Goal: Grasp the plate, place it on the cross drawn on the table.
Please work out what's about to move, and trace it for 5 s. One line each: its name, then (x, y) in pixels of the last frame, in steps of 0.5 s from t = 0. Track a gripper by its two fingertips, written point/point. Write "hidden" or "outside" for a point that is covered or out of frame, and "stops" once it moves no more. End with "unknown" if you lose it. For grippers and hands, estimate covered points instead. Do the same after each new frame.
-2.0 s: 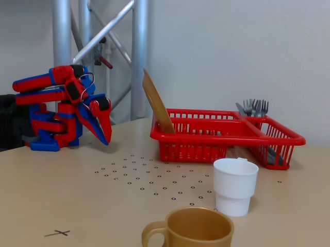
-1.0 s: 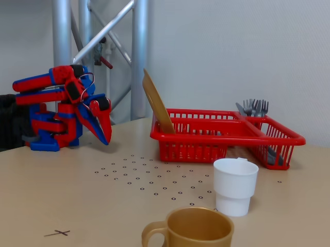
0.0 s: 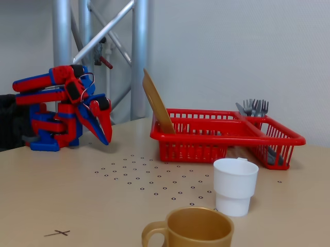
gold plate: (160, 107) (160, 107) (160, 107) (160, 107) (160, 107) (160, 107) (160, 107) (161, 107) (164, 109) (163, 103) (163, 83)
gripper: (106, 147)/(106, 147) (107, 144)/(115, 140) (103, 117)/(111, 113) (110, 84)/(119, 78) (123, 70)/(132, 64) (135, 75)/(152, 68) (140, 94)/(158, 88) (144, 111)/(158, 109) (155, 111)/(156, 110) (153, 109)/(154, 108) (155, 84)/(156, 84)

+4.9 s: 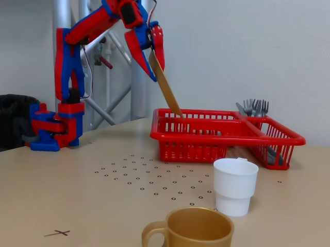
gold plate: (166, 84) (153, 78) (141, 73) (118, 106) (83, 150) (81, 190) (68, 220) (75, 229) (87, 233) (89, 235) (90, 235)
gripper: (155, 87)/(156, 87) (140, 70)/(142, 69) (115, 64)/(117, 64) (81, 99)/(83, 98) (40, 133)/(41, 132) (34, 172)/(36, 171) (32, 201)/(33, 201) (50, 198)/(61, 196) (36, 186)/(60, 179) (79, 142)/(84, 140) (140, 106)/(140, 106)

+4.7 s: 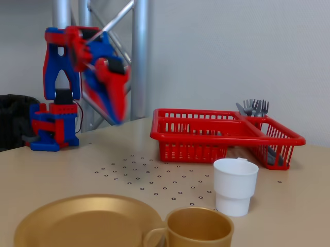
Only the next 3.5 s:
gripper: (114, 126)/(114, 126) (131, 109)/(131, 109) (115, 139)/(115, 139) (110, 147)/(110, 147) stops

